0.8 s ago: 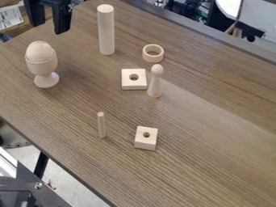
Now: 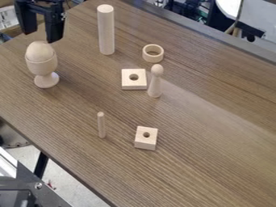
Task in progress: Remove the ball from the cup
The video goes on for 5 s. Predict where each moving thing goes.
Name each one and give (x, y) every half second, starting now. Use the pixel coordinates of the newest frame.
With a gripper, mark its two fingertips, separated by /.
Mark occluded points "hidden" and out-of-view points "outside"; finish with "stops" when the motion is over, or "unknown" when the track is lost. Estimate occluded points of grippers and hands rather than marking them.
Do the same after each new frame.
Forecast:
wooden ball: (40, 54) (40, 54) (38, 54) (36, 54) (32, 37) (30, 23) (31, 27) (33, 32) (43, 38) (64, 45) (86, 53)
wooden egg cup: (43, 67) (42, 67) (40, 67) (39, 67) (35, 52) (32, 46) (31, 62) (29, 77) (29, 86) (30, 85) (31, 83)
black robot gripper: (29, 32)/(54, 41) (26, 36)/(52, 45) (24, 45)/(47, 53) (22, 49)/(44, 57) (17, 34)/(41, 43) (14, 20)/(38, 30) (16, 24)/(40, 33) (18, 28)/(41, 36) (29, 33)/(51, 41) (52, 40)/(72, 49) (75, 47)/(93, 56)

